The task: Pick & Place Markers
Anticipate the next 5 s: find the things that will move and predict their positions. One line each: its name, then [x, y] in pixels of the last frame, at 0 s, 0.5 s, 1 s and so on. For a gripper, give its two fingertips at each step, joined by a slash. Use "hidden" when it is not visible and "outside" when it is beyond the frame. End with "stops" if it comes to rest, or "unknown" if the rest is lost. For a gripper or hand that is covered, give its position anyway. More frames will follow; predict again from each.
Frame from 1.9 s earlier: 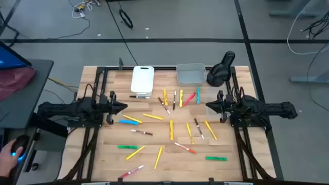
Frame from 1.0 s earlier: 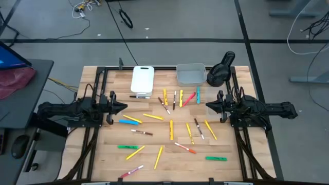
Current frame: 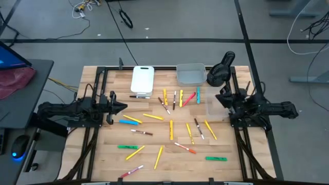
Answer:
brown and white marker: [199, 128] [199, 128] hidden hidden hidden hidden [185, 129] [182, 129] [178, 128] [176, 127] [175, 127]
robot's left gripper: [127, 105]/[127, 106] [127, 105]/[127, 106] [128, 105]/[127, 106] [128, 106]/[128, 107] [128, 106]/[128, 107] [128, 106]/[128, 107] [127, 105]/[127, 106] [137, 113]/[137, 116] [164, 121]/[162, 130] [173, 122]/[172, 130] [174, 119]/[174, 127]
robot's right gripper: [216, 97]/[216, 97] [195, 109]/[195, 109] [194, 131]/[194, 129] [197, 133]/[201, 129] [198, 130]/[201, 128] [200, 130]/[200, 130] [194, 131]/[194, 130] [176, 131]/[177, 130] [174, 126]/[174, 126] stops

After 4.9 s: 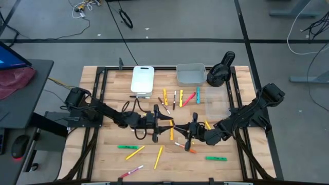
brown and white marker: [175, 127] [175, 127] [173, 126] hidden hidden hidden hidden hidden [151, 85] stops
robot's left gripper: [173, 119]/[174, 127] [177, 123]/[176, 130] [176, 126]/[176, 128] [155, 88]/[156, 89] [146, 74]/[147, 74] [147, 77]/[149, 78] [145, 79]/[147, 80] [144, 80]/[147, 82] [146, 78]/[149, 81] [158, 111]/[159, 116] [159, 123]/[160, 128]
robot's right gripper: [174, 127]/[174, 127] [174, 128]/[174, 127] [174, 130]/[175, 127] [175, 131]/[177, 126] [175, 130]/[176, 125] [175, 129]/[176, 124] [175, 129]/[176, 125] [175, 129]/[176, 125] [175, 129]/[177, 125] [180, 137]/[181, 133] [184, 135]/[187, 128]

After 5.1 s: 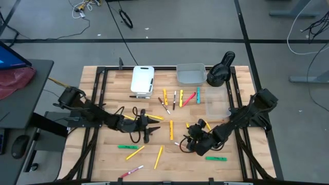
thin yellow highlighter: [190, 134] [192, 134] [193, 134] [194, 134] [194, 133] [194, 131] hidden hidden [212, 104] [209, 105] [205, 106]
robot's right gripper: [184, 134]/[187, 128] [188, 132]/[190, 128] [190, 131]/[190, 131] [190, 132]/[190, 132] [191, 134]/[193, 130] [193, 133]/[193, 132] [201, 115]/[201, 115] [215, 103]/[216, 103] [211, 104]/[212, 104] [208, 103]/[214, 100] [202, 107]/[205, 105]

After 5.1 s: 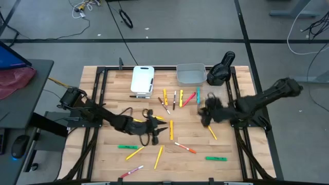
thick yellow highlighter: [171, 130] [171, 130] [168, 132] [165, 133] [169, 130] [179, 126] [185, 126] [186, 130] [186, 128] hidden hidden
robot's left gripper: [167, 123]/[168, 127] [170, 122]/[172, 125] [170, 121]/[176, 129] [165, 124]/[169, 130] [166, 126]/[167, 128] [176, 121]/[177, 123] [194, 125]/[194, 128] [194, 127]/[194, 131] [191, 125]/[192, 131] [163, 112]/[167, 119] [160, 119]/[163, 124]
robot's right gripper: [197, 114]/[199, 111] [191, 152]/[191, 149] [190, 152]/[190, 150] [190, 152]/[190, 150] [190, 152]/[190, 150] [190, 150]/[190, 147] [181, 137]/[182, 130] [181, 138]/[181, 129] [182, 131]/[182, 129] [186, 110]/[187, 109] [187, 82]/[187, 80]

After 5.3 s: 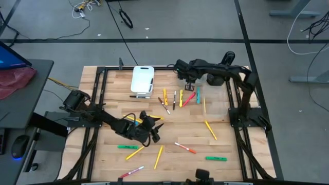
robot's left gripper: [161, 119]/[164, 124] [161, 119]/[164, 125] [161, 120]/[164, 125] [161, 119]/[164, 125] [167, 115]/[168, 120] [172, 97]/[172, 100] [170, 77]/[171, 80] [172, 88]/[173, 90] [169, 125]/[169, 127] [156, 118]/[157, 122] [149, 114]/[151, 120]
robot's right gripper: [191, 79]/[191, 77] [192, 77]/[192, 75] [192, 76]/[193, 73] [189, 77]/[190, 75] [180, 109]/[180, 109] [180, 97]/[180, 96] [181, 80]/[184, 76] [180, 86]/[182, 82] [180, 122]/[181, 118] [181, 128]/[181, 125] [181, 129]/[181, 125]

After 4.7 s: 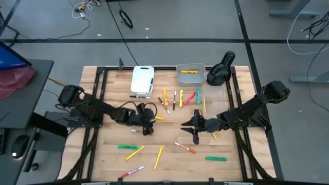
thin yellow highlighter: [153, 117] [153, 117] [159, 119] [167, 121] [174, 122] [177, 121] [188, 116] hidden [209, 103] [209, 105] hidden
robot's left gripper: [154, 114]/[156, 121] [148, 115]/[149, 120] [150, 121]/[150, 122] [162, 120]/[163, 121] [168, 123]/[168, 124] [168, 123]/[168, 125] [166, 121]/[167, 128] [166, 118]/[168, 125] stops
robot's right gripper: [181, 128]/[181, 125] [181, 129]/[181, 125] [181, 133]/[182, 130] [179, 132]/[180, 126] [170, 129]/[172, 122] [170, 124]/[170, 123] [184, 113]/[184, 112] [211, 100]/[212, 100] [208, 102]/[208, 102] [208, 105]/[210, 104] [203, 99]/[205, 98]

